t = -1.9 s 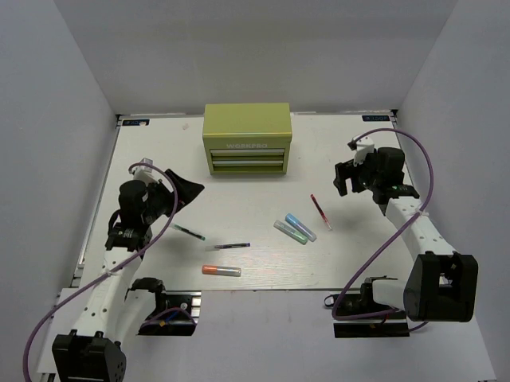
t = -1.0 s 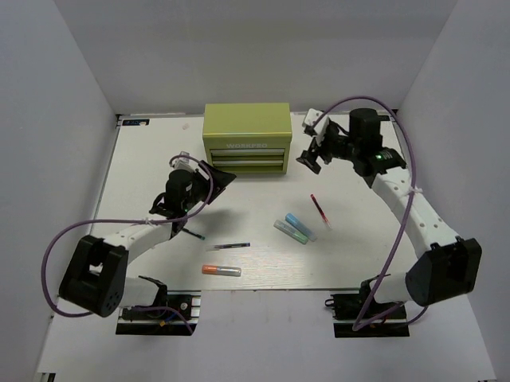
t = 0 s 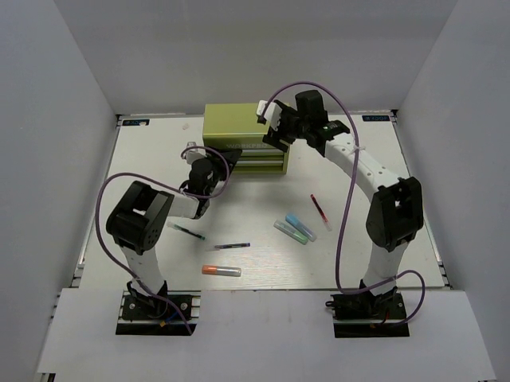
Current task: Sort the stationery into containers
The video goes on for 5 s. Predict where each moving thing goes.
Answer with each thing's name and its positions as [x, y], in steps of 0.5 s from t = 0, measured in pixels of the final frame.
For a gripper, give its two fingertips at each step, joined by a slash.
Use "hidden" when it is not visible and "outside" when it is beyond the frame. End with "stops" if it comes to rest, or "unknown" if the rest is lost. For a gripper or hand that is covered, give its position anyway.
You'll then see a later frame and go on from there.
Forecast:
green toolbox top drawer: [247, 152] [247, 152] [247, 152] [247, 152] [247, 155] [248, 160] stops
robot's left gripper: [235, 160]/[240, 150] [239, 156]/[242, 148] [242, 152]/[242, 148] [242, 150]/[241, 148] [241, 158]/[241, 157] [241, 170]/[241, 168] [242, 178]/[245, 167] [238, 183]/[245, 171] [218, 212]/[235, 199] [206, 230]/[226, 215] [203, 233]/[220, 215]
robot's right gripper: [269, 141]/[275, 119] [270, 140]/[274, 123] [270, 142]/[274, 125] [271, 142]/[274, 125] [270, 140]/[274, 124] [270, 140]/[274, 123] [270, 143]/[276, 121] [285, 153]/[294, 127] [302, 206]/[303, 202] [295, 227]/[302, 217] [293, 225]/[301, 215]

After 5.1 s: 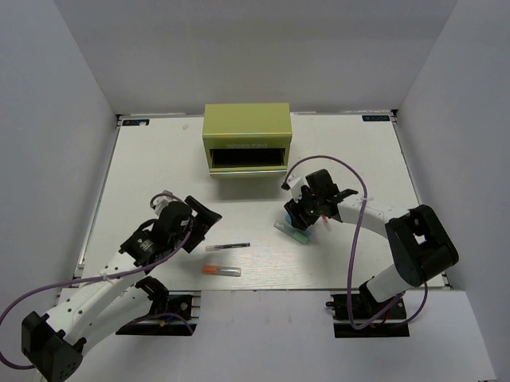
blue highlighter: [300, 228] [300, 219] [291, 197] [257, 163] [246, 166] [246, 166] [246, 166] [246, 166] hidden hidden [246, 166]
orange highlighter: [222, 271] [222, 271] [222, 271] [222, 271] [222, 271] [222, 271] [226, 271] [231, 232] [249, 169] [249, 157] [249, 162]
robot's left gripper: [203, 235]/[219, 216] [204, 243]/[218, 222] [203, 253]/[216, 228] [203, 266]/[216, 241] [203, 272]/[214, 251] [210, 276]/[219, 261] [221, 273]/[225, 268] [226, 237]/[229, 230] [248, 165]/[251, 158] [247, 157]/[248, 151] [244, 163]/[249, 143]
robot's right gripper: [293, 225]/[301, 215] [297, 222]/[300, 218] [284, 195]/[285, 188] [244, 155]/[245, 148] [241, 163]/[242, 145] [263, 180]/[266, 165] [274, 201]/[281, 179] [288, 206]/[298, 190] [296, 217]/[301, 208] [295, 224]/[304, 207] [291, 231]/[299, 214]

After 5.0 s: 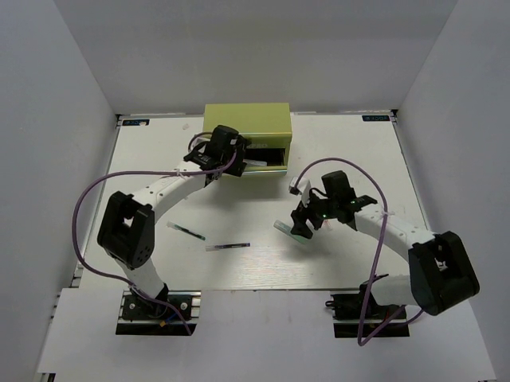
green highlighter: [291, 232] [292, 230] [292, 228] [277, 200] [257, 168] hidden hidden hidden hidden hidden hidden
green toolbox top drawer: [248, 162] [248, 162] [248, 162] [248, 162] [248, 162] [248, 162] [248, 162] [248, 160] [247, 154] stops
robot's left gripper: [244, 163]/[249, 143] [224, 176]/[234, 158] [207, 212]/[217, 199] [201, 226]/[213, 210] [196, 236]/[208, 219] [198, 234]/[208, 220] [204, 225]/[216, 210] [215, 207]/[226, 196] [230, 184]/[240, 174] [238, 171]/[243, 162] [242, 163]/[245, 154]
robot's right gripper: [291, 231]/[299, 214] [287, 234]/[293, 221] [290, 229]/[292, 223] [267, 171]/[268, 164] [254, 163]/[254, 153] [248, 167]/[248, 167] [251, 180]/[251, 180] [253, 161]/[253, 161] [259, 157]/[259, 157] [261, 144]/[265, 127] [260, 150]/[266, 126]

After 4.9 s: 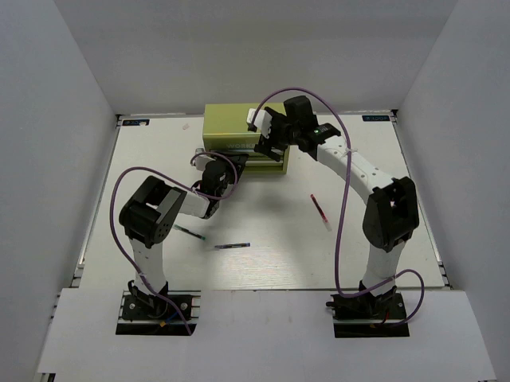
red pen: [321, 213] [321, 213] [321, 213] [321, 213] [321, 213] [321, 213] [321, 213] [321, 213] [318, 207] [301, 182] [265, 158]
robot's left gripper: [242, 163]/[246, 154] [241, 162]/[243, 156] [242, 163]/[243, 158] [239, 181]/[241, 176] [236, 190]/[243, 175] [221, 201]/[234, 186] [196, 227]/[213, 209] [186, 238]/[205, 220] [186, 241]/[205, 222] [189, 242]/[208, 224] [187, 239]/[204, 219]
robot's right gripper: [261, 151]/[267, 127] [257, 143]/[265, 120] [258, 143]/[266, 120] [258, 142]/[266, 119] [261, 146]/[269, 123] [281, 176]/[291, 152] [307, 197]/[311, 193] [313, 210]/[322, 205] [319, 208]/[321, 206] [306, 194]/[306, 194] [253, 157]/[253, 157]

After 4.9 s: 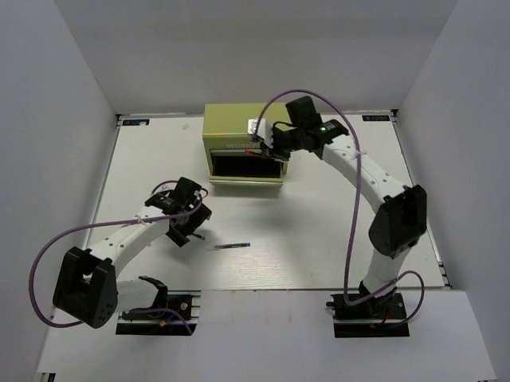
red pen: [266, 156] [261, 166] hidden hidden hidden hidden hidden hidden hidden hidden hidden
green pen: [186, 231] [186, 231] [187, 231] [188, 228] [197, 198] [216, 169] [236, 162] [244, 167] [247, 169] stops
robot's left gripper: [188, 239]/[206, 219] [184, 240]/[200, 221] [188, 240]/[196, 232] [192, 233]/[194, 232] [202, 206]/[204, 204] [222, 175]/[222, 173] [242, 163]/[242, 161] [243, 173]/[247, 155] [209, 194]/[222, 174] [176, 236]/[192, 216] [167, 247]/[182, 225]
robot's right gripper: [262, 155]/[262, 155] [248, 169]/[249, 159] [262, 180]/[264, 169] [272, 199]/[275, 188] [276, 196]/[281, 182] [286, 183]/[286, 183] [293, 182]/[294, 180] [286, 195]/[292, 181] [263, 233]/[261, 217] [243, 248]/[240, 231] [236, 247]/[236, 246]

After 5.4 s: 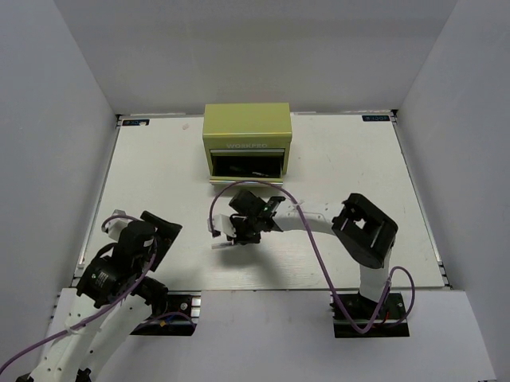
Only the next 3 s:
dark blue pen: [233, 244] [234, 182] [240, 171] hidden hidden hidden hidden
robot's left gripper: [164, 249]/[179, 226] [169, 248]/[183, 226] [172, 246]/[186, 224] [174, 246]/[188, 224] [174, 246]/[188, 224] [174, 246]/[189, 224] [181, 236]/[196, 217]
robot's right gripper: [242, 241]/[242, 240] [248, 179]/[248, 179] [252, 171]/[254, 162] [244, 189]/[244, 189] [246, 179]/[246, 179] [251, 166]/[251, 166] [251, 177]/[261, 155]

